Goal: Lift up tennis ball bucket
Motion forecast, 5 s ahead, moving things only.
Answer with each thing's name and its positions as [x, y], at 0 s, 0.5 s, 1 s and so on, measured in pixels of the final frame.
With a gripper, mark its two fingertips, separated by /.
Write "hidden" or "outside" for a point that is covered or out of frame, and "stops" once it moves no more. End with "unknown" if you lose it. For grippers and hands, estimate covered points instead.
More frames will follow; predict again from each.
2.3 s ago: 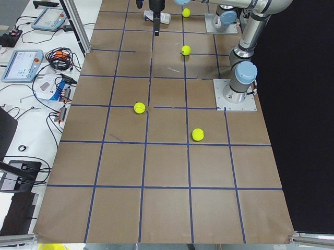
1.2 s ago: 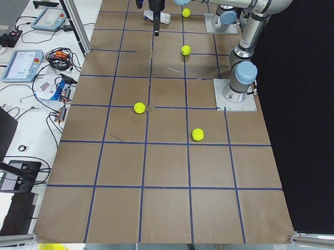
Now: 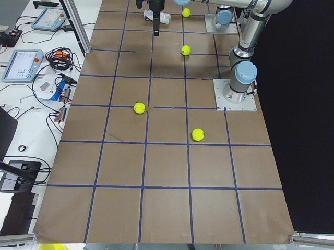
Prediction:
white and blue tennis ball can: [157, 17] [157, 17] [156, 17] [154, 15] [151, 16] [143, 22] [135, 28] [129, 34] [130, 40] [130, 46] [131, 49]
robot's right gripper: [149, 5]/outside [151, 16]/[155, 10] [151, 20]/[155, 14] [151, 20]/[154, 15] [146, 17]/[148, 12] [138, 20]/[135, 14] [133, 29]/[127, 23] [131, 39]/[123, 34] [133, 44]/[124, 40] [136, 49]/[127, 46] [138, 53]/[127, 48]

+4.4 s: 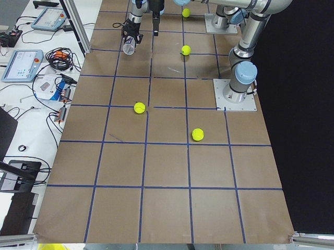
white and blue tennis ball can: [130, 45] [130, 48] [131, 51] [131, 51] [131, 51] [131, 51] hidden hidden hidden [136, 37] [133, 43]
robot's left gripper: [156, 36]/[156, 26] [156, 36]/[156, 26] [155, 36]/[155, 26] [145, 43]/[145, 32] [126, 52]/[126, 39] [122, 60]/[121, 47] [128, 61]/[126, 48] [131, 56]/[130, 46] [131, 43]/[131, 41] [134, 32]/[134, 31] [131, 37]/[131, 37]
robot's right gripper: [135, 48]/[126, 44] [137, 52]/[127, 48] [139, 52]/[127, 48] [134, 40]/[124, 33] [134, 20]/[129, 12] [141, 9]/[138, 2] [149, 7]/[147, 0] stops

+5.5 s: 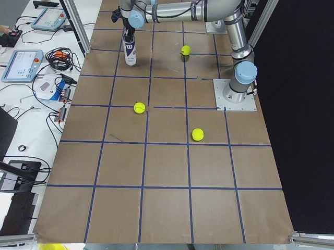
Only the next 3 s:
robot's left gripper: [131, 42]/[132, 42] [131, 45]/[132, 43] [129, 39]/[133, 31] [140, 30]/[143, 20] [151, 31]/[153, 21] [153, 35]/[154, 24] [153, 35]/[154, 25]

